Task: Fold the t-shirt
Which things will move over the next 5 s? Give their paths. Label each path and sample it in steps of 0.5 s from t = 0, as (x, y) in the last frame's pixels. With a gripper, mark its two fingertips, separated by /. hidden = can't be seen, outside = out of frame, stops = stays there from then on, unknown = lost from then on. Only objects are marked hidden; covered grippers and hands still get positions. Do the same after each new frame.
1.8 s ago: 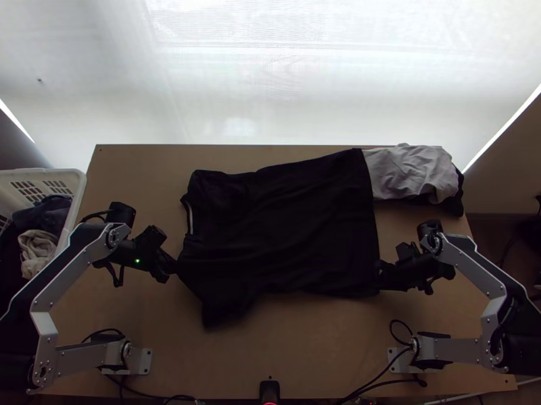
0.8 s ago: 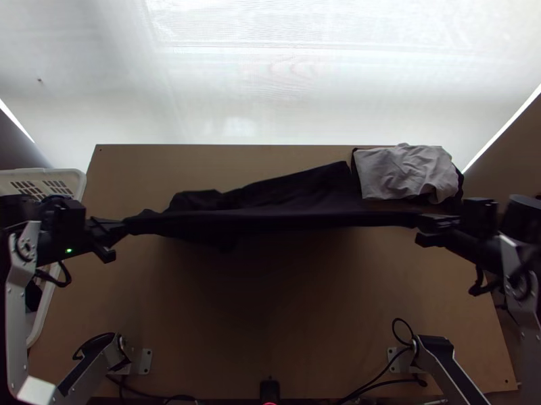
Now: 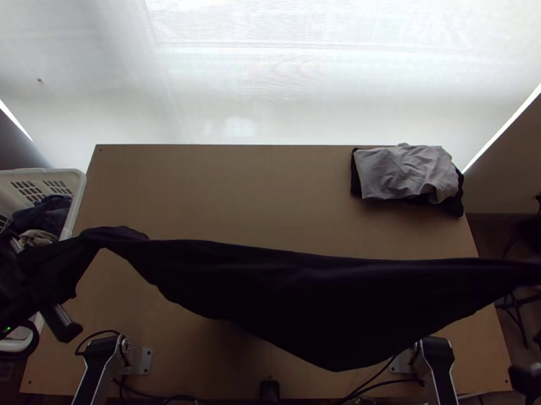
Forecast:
black t-shirt: (304, 292) (277, 302) (292, 348) (283, 322) (287, 263) (283, 249) (277, 245) (269, 241) (267, 246) (268, 251) (268, 254)
robot's left gripper: (107, 230)/(107, 230) (58, 235)/(58, 235) (88, 297)/(88, 297) (139, 263)/(139, 263) (171, 188)/(171, 188) (181, 186)/(181, 186) (182, 186)/(182, 186) (165, 179)/(165, 179) (174, 192)/(174, 192) (175, 210)/(175, 210) (176, 230)/(176, 230)
robot's right gripper: outside outside outside (482, 224)/(482, 224) (429, 170)/(429, 170) (395, 158)/(396, 158) (378, 165)/(378, 165) (373, 168)/(373, 168) (372, 179)/(372, 179) (372, 201)/(372, 201) (367, 221)/(367, 221)

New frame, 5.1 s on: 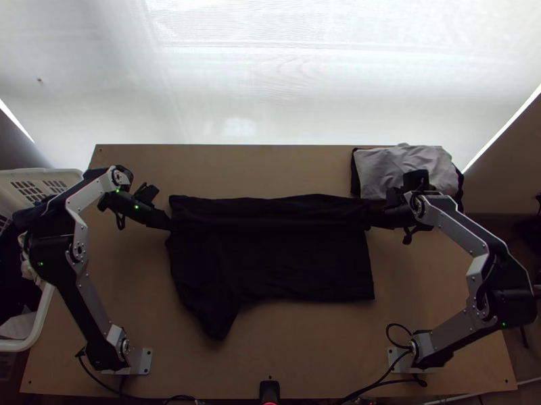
robot's left gripper: (176, 232)/(176, 232) (164, 231)/(175, 235) (173, 289)/(181, 296) (170, 300)/(183, 307) (180, 295)/(189, 300) (186, 300)/(186, 300) (182, 294)/(182, 294) (179, 288)/(179, 288) (174, 286)/(174, 286) (169, 285)/(169, 285) (169, 283)/(169, 283)
robot's right gripper: (365, 222)/(368, 223) (357, 229)/(382, 232) (347, 270)/(373, 272) (345, 271)/(371, 274) (345, 269)/(371, 272) (348, 275)/(373, 283) (352, 287)/(376, 297) (351, 293)/(374, 301) (367, 283)/(368, 283) (374, 282)/(375, 282) (375, 277)/(375, 277)

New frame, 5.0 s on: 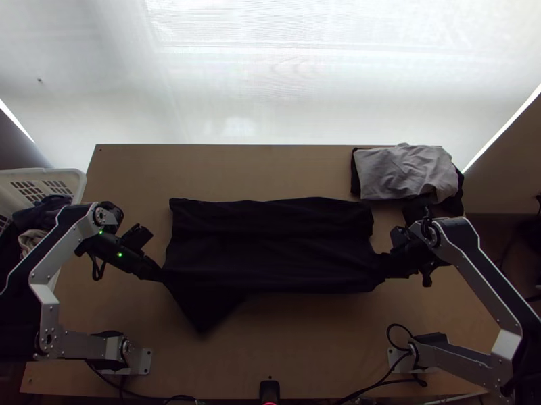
black t-shirt: (267, 252) (265, 238) (265, 228) (265, 226) stops
robot's left gripper: (169, 283)/(169, 283) (173, 246)/(173, 246) (176, 220)/(176, 220) (181, 216)/(181, 216) (179, 220)/(179, 220) (173, 218)/(185, 218) (155, 212)/(169, 213) (147, 230)/(161, 228) (152, 228)/(166, 224) (161, 221)/(174, 217) (175, 222)/(186, 219)
robot's right gripper: (375, 277)/(375, 277) (371, 246)/(371, 246) (369, 225)/(369, 225) (367, 215)/(367, 215) (363, 213)/(364, 213) (356, 201)/(382, 204) (308, 189)/(336, 182) (261, 236)/(276, 211) (246, 242)/(257, 216) (250, 235)/(261, 211) (251, 233)/(263, 209)

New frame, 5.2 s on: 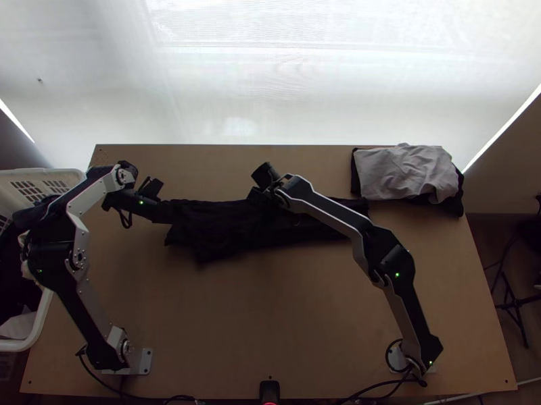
black t-shirt: (265, 224) (265, 224) (265, 224) (265, 224) (266, 224) (256, 219) (232, 223) (222, 222) (240, 219) (259, 216) (264, 217)
robot's left gripper: (182, 225)/(192, 223) (172, 225)/(185, 225) (174, 225)/(188, 227) (190, 224)/(202, 225) (205, 223)/(206, 223) (192, 212)/(193, 212) (164, 218)/(165, 219) (153, 216)/(154, 217) (201, 203)/(202, 203) (245, 203)/(246, 203) (259, 216)/(260, 216)
robot's right gripper: (253, 231)/(265, 208) (256, 227)/(269, 204) (256, 227)/(269, 204) (254, 228)/(267, 206) (254, 228)/(268, 205) (255, 211)/(272, 190) (274, 194)/(295, 173) (282, 195)/(304, 173) (297, 200)/(320, 180) (309, 205)/(333, 186) (313, 203)/(337, 185)

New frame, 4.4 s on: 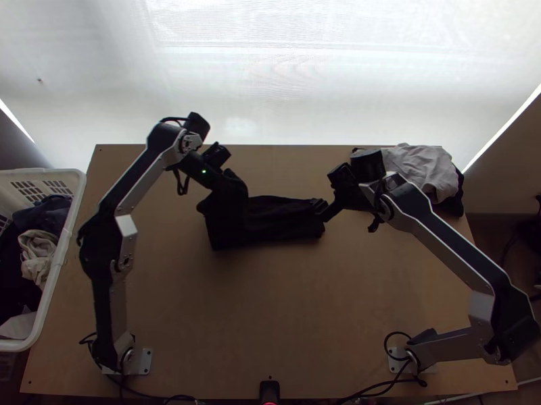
black t-shirt: (258, 216) (263, 217) (268, 218) (271, 219) stops
robot's left gripper: (238, 201)/(239, 201) (257, 214)/(258, 215) (271, 217)/(273, 218) (269, 209)/(284, 218) (243, 179)/(259, 188) (197, 169)/(215, 173) (188, 164)/(205, 168) (191, 156)/(208, 160) (191, 154)/(209, 158) (193, 154)/(211, 159) (197, 157)/(216, 163)
robot's right gripper: (308, 204)/(331, 185) (313, 203)/(337, 184) (311, 206)/(335, 187) (307, 206)/(331, 187) (290, 203)/(313, 183) (234, 231)/(247, 202) (245, 237)/(255, 211) (278, 230)/(292, 207) (282, 212)/(299, 189) (280, 188)/(304, 182) (282, 203)/(305, 206)

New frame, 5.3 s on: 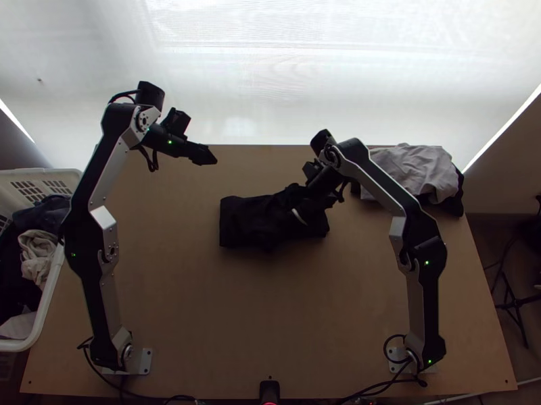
robot's left gripper: (199, 158)/(217, 164) (198, 158)/(217, 164) (196, 157)/(215, 163) (196, 156)/(215, 162) (197, 156)/(216, 162) (194, 155)/(213, 161) (193, 155)/(212, 161) (192, 156)/(211, 162) (228, 184)/(241, 201) (270, 193)/(278, 215) (281, 204)/(288, 224)
robot's right gripper: (282, 212)/(305, 214) (279, 218)/(296, 218) (281, 208)/(282, 208) (288, 199)/(289, 199) (310, 205)/(311, 204) (304, 204)/(329, 198) (276, 216)/(300, 200) (271, 202)/(297, 193) (328, 183)/(344, 196) (334, 195)/(346, 211) (322, 204)/(334, 219)

